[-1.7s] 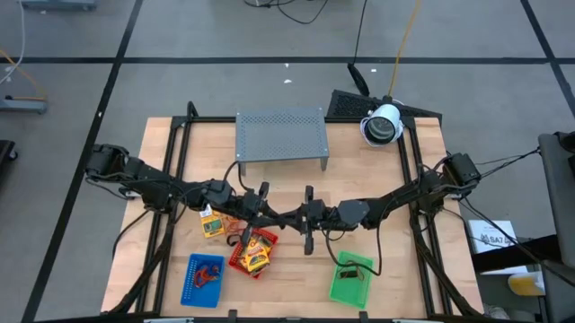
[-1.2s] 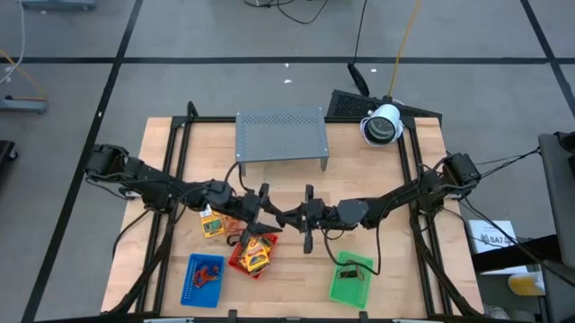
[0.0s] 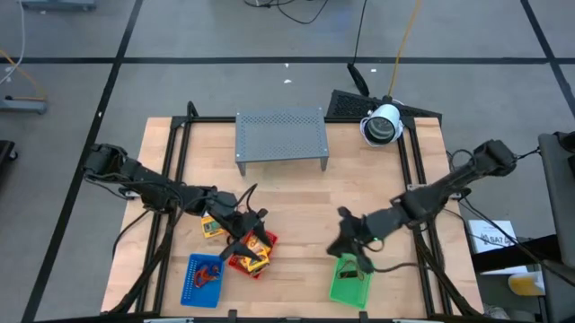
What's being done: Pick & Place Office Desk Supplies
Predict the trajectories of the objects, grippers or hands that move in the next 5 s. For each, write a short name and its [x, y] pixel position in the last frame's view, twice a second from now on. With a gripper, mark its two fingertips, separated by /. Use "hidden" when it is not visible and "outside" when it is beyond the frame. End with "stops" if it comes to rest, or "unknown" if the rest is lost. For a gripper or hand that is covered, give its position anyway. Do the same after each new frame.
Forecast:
small black rectangular item: [332, 250] [340, 264] [345, 274] [346, 282] [349, 292] stops
robot's left gripper: [272, 249]/[261, 262] [273, 247]/[263, 260] [273, 247]/[263, 260] [273, 247]/[263, 260] [273, 247]/[263, 260] [274, 245]/[264, 259] [278, 241]/[267, 256] [273, 233]/[267, 246] [236, 210]/[238, 225] [220, 215]/[223, 229] [222, 213]/[224, 226]
robot's right gripper: [327, 252]/[327, 252] [346, 272]/[346, 272] [345, 276]/[345, 273] [348, 280]/[348, 273] [339, 277]/[336, 268] [326, 261]/[322, 251] [331, 249]/[326, 237] [312, 225]/[310, 215] [311, 228]/[309, 219] [310, 221]/[311, 211] [310, 221]/[311, 211]

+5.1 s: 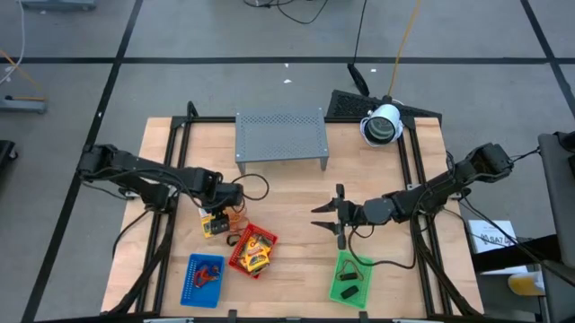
robot's left gripper: [221, 210]/[223, 223] [223, 205]/[227, 218] [226, 208]/[229, 221] [221, 212]/[225, 224] [222, 210]/[225, 223] [222, 212]/[225, 224] [223, 209]/[227, 221] [224, 209]/[229, 220] [224, 208]/[230, 218] [233, 210]/[238, 219] [222, 201]/[229, 211]

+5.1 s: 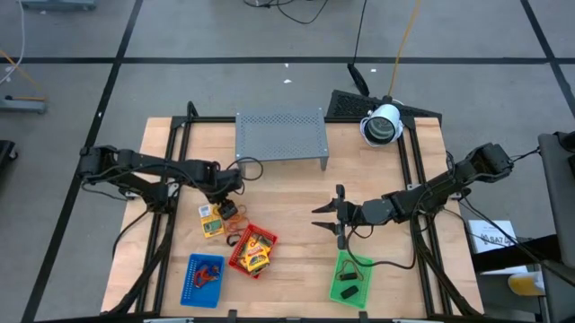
yellow rubber band: [226, 214] [226, 214] [226, 214] [226, 213] [227, 212] [229, 210] hidden hidden hidden hidden [315, 254]
red basket with yellow packets: [253, 251] [253, 251] [253, 251] [253, 251] [253, 251] [253, 251] [253, 251] [256, 253] [266, 261] [273, 266] [273, 266]
robot's left gripper: [222, 201]/[229, 211] [222, 200]/[229, 211] [221, 202]/[228, 213] [221, 204]/[227, 214] [225, 208]/[225, 208] [236, 203]/[236, 203] [242, 215]/[242, 215] [256, 232]/[256, 232] [272, 235]/[272, 235] [278, 228]/[278, 228] [306, 247]/[306, 248]
robot's right gripper: [311, 221]/[311, 212] [311, 221]/[311, 212] [311, 222]/[311, 212] [311, 222]/[311, 212] [311, 222]/[311, 212] [311, 222]/[311, 212] [311, 222]/[311, 212] [315, 218]/[315, 208] [324, 217]/[324, 208] [325, 219]/[325, 209] [327, 196]/[330, 187]

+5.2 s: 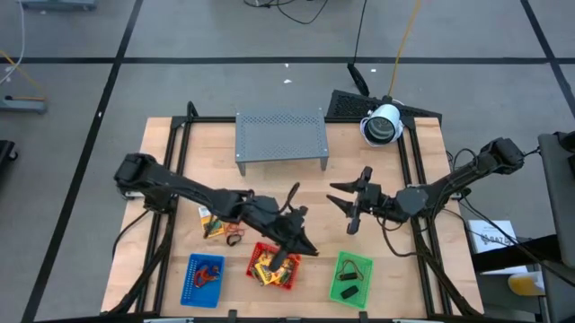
yellow rubber band: [315, 254] [336, 267] [357, 275] [353, 275] [350, 274] [351, 273] [353, 272] [351, 273] [350, 277] stops
robot's left gripper: [318, 254]/[318, 255] [333, 263]/[333, 264] [352, 278]/[351, 279] [357, 274]/[357, 274] [354, 273]/[353, 273] [352, 272]/[351, 280] [354, 269]/[351, 284] [354, 264]/[350, 279] [357, 264]/[353, 280] [347, 255]/[344, 271] [337, 248]/[336, 265]
robot's right gripper: [327, 193]/[330, 184] [328, 192]/[331, 183] [336, 190]/[338, 180] [345, 200]/[347, 190] [341, 214]/[342, 203] [338, 224]/[339, 213] [342, 231]/[341, 220] [342, 231]/[341, 220] [342, 231]/[341, 220] [339, 234]/[339, 223] [338, 234]/[338, 223]

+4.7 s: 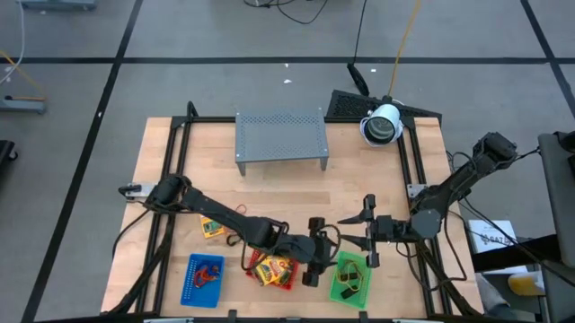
robot's left gripper: [339, 247]/[338, 263] [337, 242]/[336, 258] [323, 222]/[322, 239] [318, 208]/[317, 225] [318, 176]/[321, 193] [318, 177]/[321, 193] [302, 193]/[300, 209] [263, 193]/[265, 209] [226, 196]/[231, 208] [210, 193]/[215, 204] [214, 197]/[217, 209]
robot's right gripper: [338, 234]/[338, 223] [338, 234]/[338, 223] [334, 230]/[335, 220] [326, 202]/[329, 192] [330, 232]/[328, 222] [337, 250]/[332, 240] [331, 240]/[328, 229] [314, 225]/[312, 215] [310, 219]/[310, 210] stops

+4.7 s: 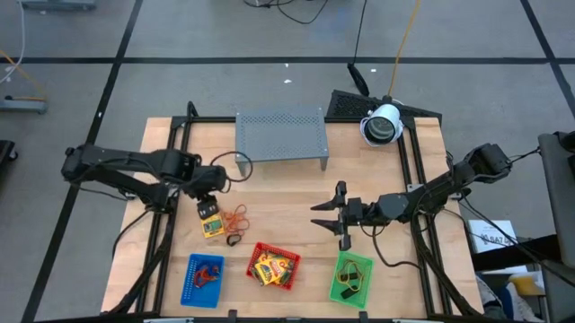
orange rubber bands: [235, 220] [235, 220] [235, 220] [235, 221] [235, 222] [235, 222] [237, 222] [239, 223] [242, 224] [243, 226] [243, 229]
robot's left gripper: [208, 193]/[213, 204] [213, 195]/[215, 207] [221, 205]/[221, 218] [223, 208]/[224, 219] [218, 209]/[220, 220] [218, 214]/[219, 221] [220, 220]/[220, 221] [235, 219]/[235, 219] [241, 220]/[241, 222] [243, 217]/[243, 224] [242, 215]/[243, 223]

